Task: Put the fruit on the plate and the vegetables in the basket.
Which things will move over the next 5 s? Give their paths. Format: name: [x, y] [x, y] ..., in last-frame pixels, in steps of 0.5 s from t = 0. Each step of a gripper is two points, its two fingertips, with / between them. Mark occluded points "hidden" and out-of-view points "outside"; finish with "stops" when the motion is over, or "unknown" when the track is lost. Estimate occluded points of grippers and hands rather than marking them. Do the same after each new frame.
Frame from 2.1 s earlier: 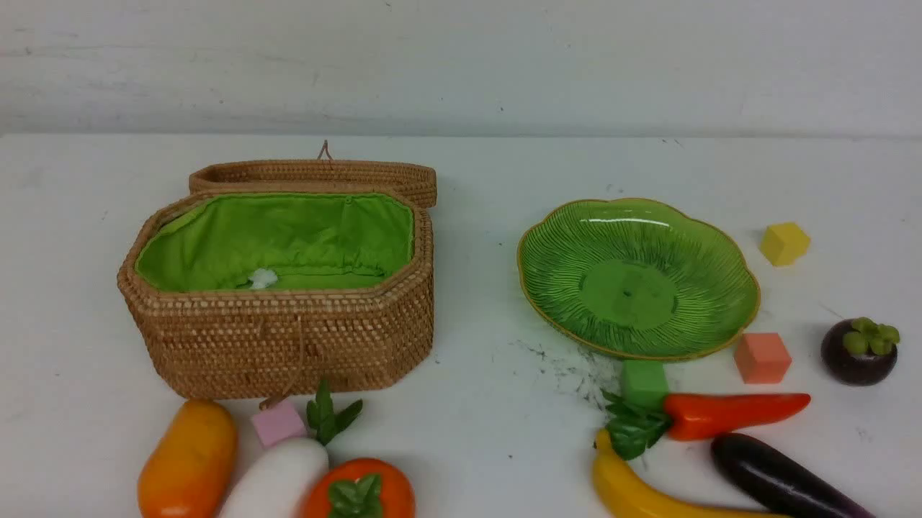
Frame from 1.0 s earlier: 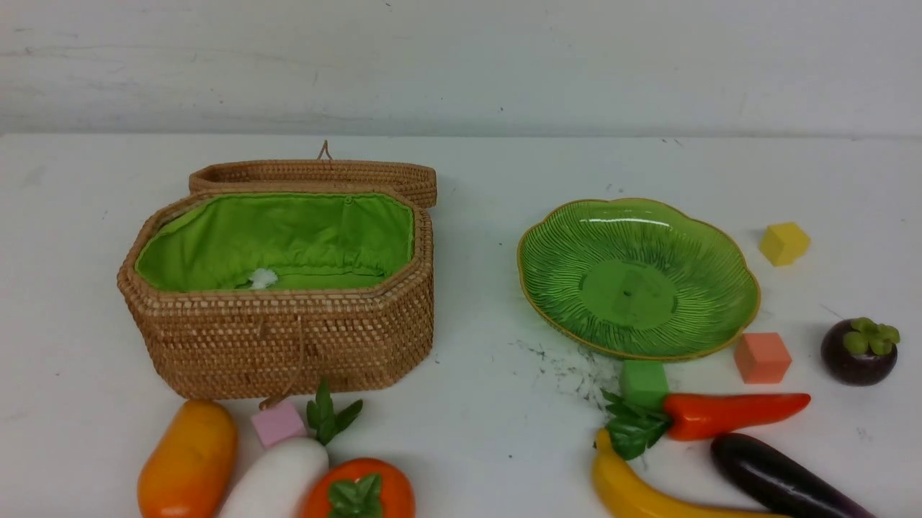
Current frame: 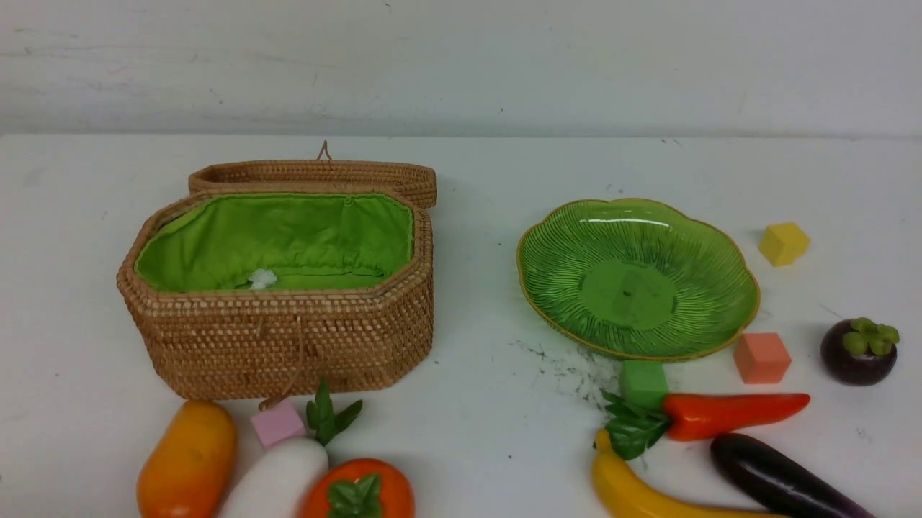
orange mango: [189, 465] [189, 465] [189, 465] [189, 465] [183, 464] [173, 463] [162, 460] [151, 458] [125, 445] [131, 436] [160, 419]
robot's left gripper: outside outside outside [25, 425]/[96, 405] [120, 440]/[209, 456] [146, 456]/[224, 465] [149, 463]/[223, 469] [129, 447]/[208, 450] [92, 419]/[180, 418] [94, 414]/[183, 410] [130, 395]/[215, 384]

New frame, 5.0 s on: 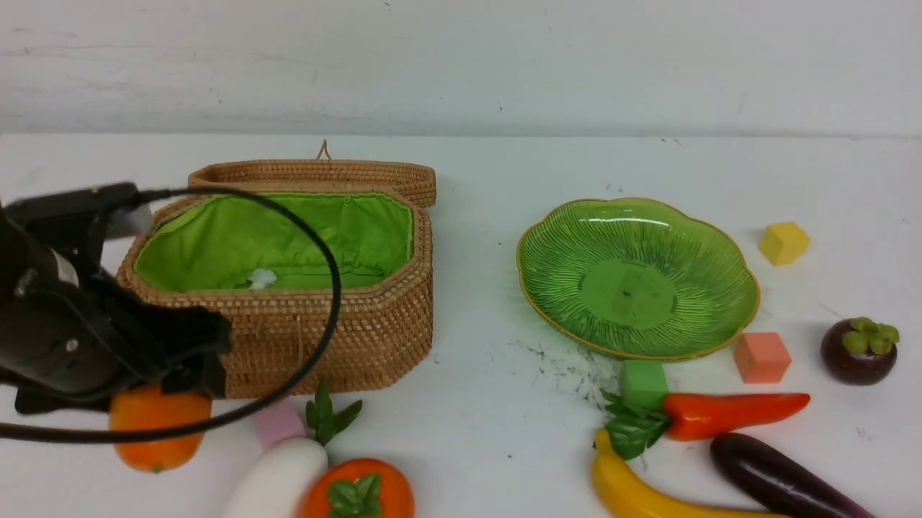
orange mango: [160, 419] [416, 240] [575, 246] [662, 240] [671, 241] [663, 248] stops
white radish with leaves: [279, 476] [279, 476] [279, 476] [279, 476] [279, 476] [279, 476] [265, 474] [246, 403] [249, 254] [266, 215] [258, 285]
pink cube: [278, 426] [278, 426] hidden hidden hidden [278, 426] hidden hidden [242, 426] stops
robot's left gripper: [130, 395]/[215, 384] [385, 210]/[460, 204] [563, 216]/[628, 221] [557, 234]/[631, 240] [430, 140]/[503, 165] [164, 424]/[238, 433] [232, 477]/[295, 491] [221, 495]/[281, 509] [232, 184]/[299, 165] [270, 222]/[313, 177] [224, 201]/[302, 168]

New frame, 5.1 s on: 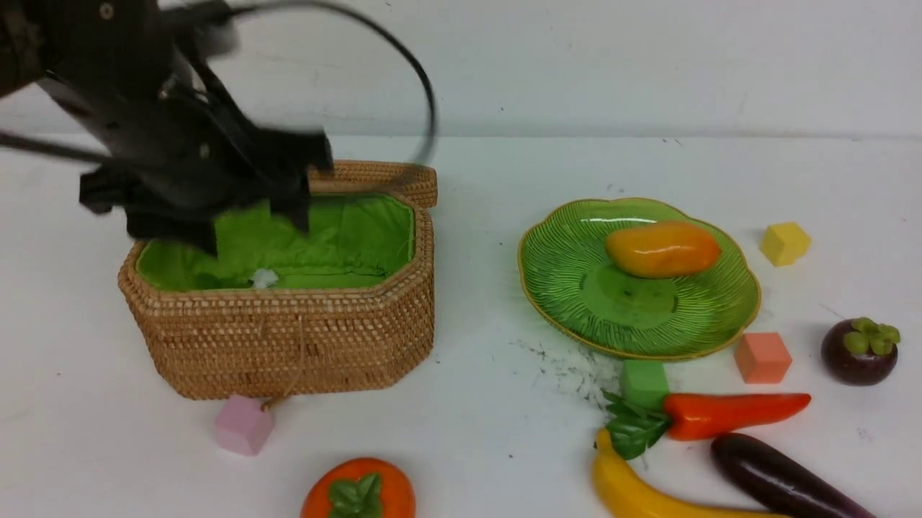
orange persimmon: [357, 502] [357, 502] [366, 502] [377, 502] [433, 416] [538, 256] [588, 237] [582, 283] [573, 291] stops
robot's left gripper: [219, 243]/[302, 232] [288, 475]/[361, 485] [260, 486]/[335, 478] outside/[394, 511] [396, 500]/[442, 480] [509, 237]/[548, 208] [565, 270]/[605, 246] [563, 280]/[614, 251] [531, 133]/[579, 103] outside [135, 418]/[135, 418]

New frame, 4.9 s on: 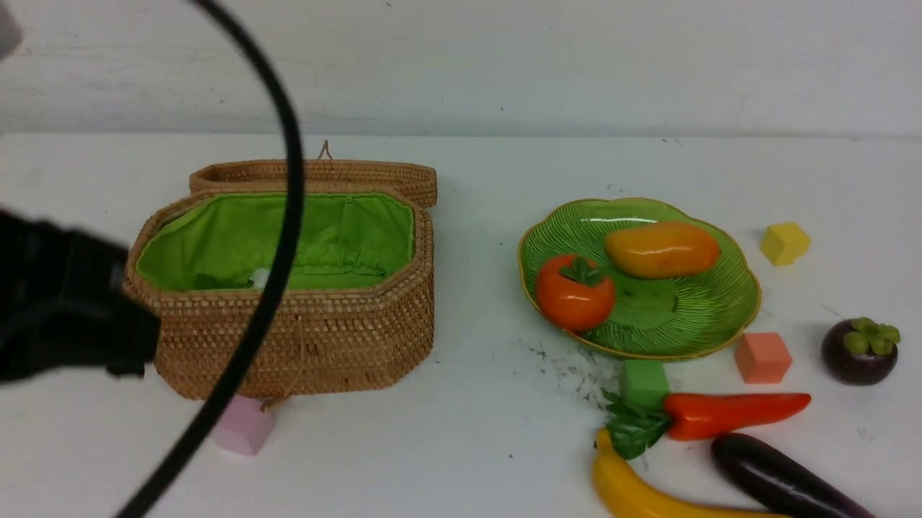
robot's left gripper: [139, 325]/[139, 325] [95, 510]/[95, 510] [35, 358]/[35, 358] outside outside outside stops

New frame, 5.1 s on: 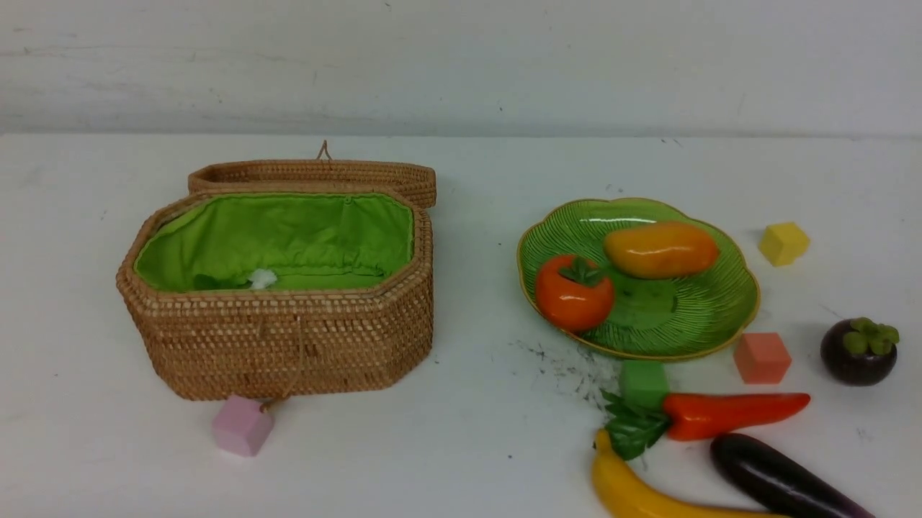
yellow banana: [670, 502] [670, 502] [670, 502] [540, 375] [378, 236] [359, 143] [558, 182] [665, 248] [651, 271] [644, 278] [644, 278]
purple eggplant: [791, 488] [791, 488] [791, 488] [791, 488] [791, 488] [791, 488] [791, 488] [791, 488] [791, 488] [783, 461] [769, 415]
robot's right gripper: outside [689, 498]/[724, 470] outside/[679, 474] outside/[572, 510] [331, 227]/[345, 196] [278, 235]/[289, 203] [579, 111]/[603, 100] [613, 252]/[632, 242] [605, 252]/[646, 233] [758, 306]/[802, 273] [775, 510]/[814, 465]

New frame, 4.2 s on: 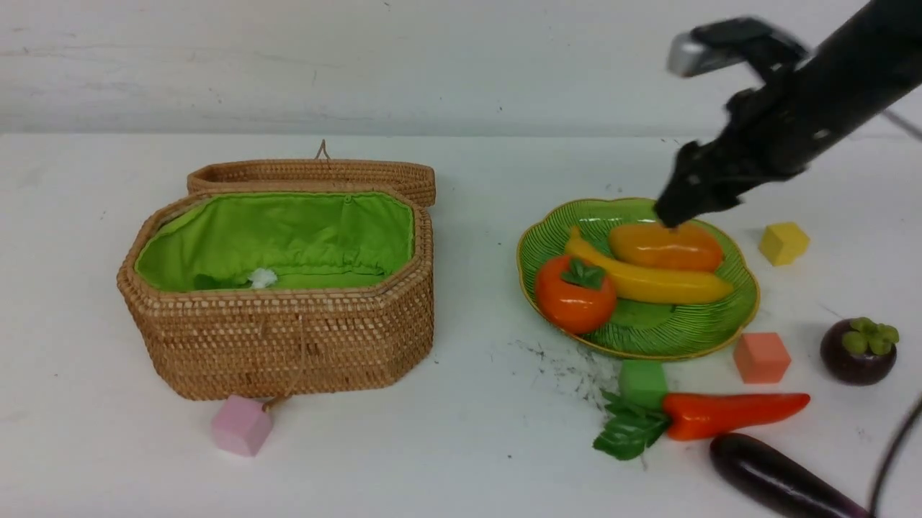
purple eggplant: [791, 488] [777, 442] [764, 397] [637, 249] [302, 89] [292, 217] [298, 276] [305, 282] stops
orange carrot with leaves: [709, 417] [706, 417] [702, 416] [700, 416] [702, 419] [702, 419] [702, 419] [702, 419] [706, 439] [392, 248] [264, 177]
robot's right gripper: [666, 216]/[713, 192] [802, 463]/[839, 420] outside/[800, 499] [622, 209]/[641, 187] [248, 153]/[274, 119] [278, 195]/[320, 141] [669, 188]/[682, 143] [709, 434]/[698, 380] [704, 469]/[694, 430] [391, 286]/[392, 236] [250, 205]/[272, 173]

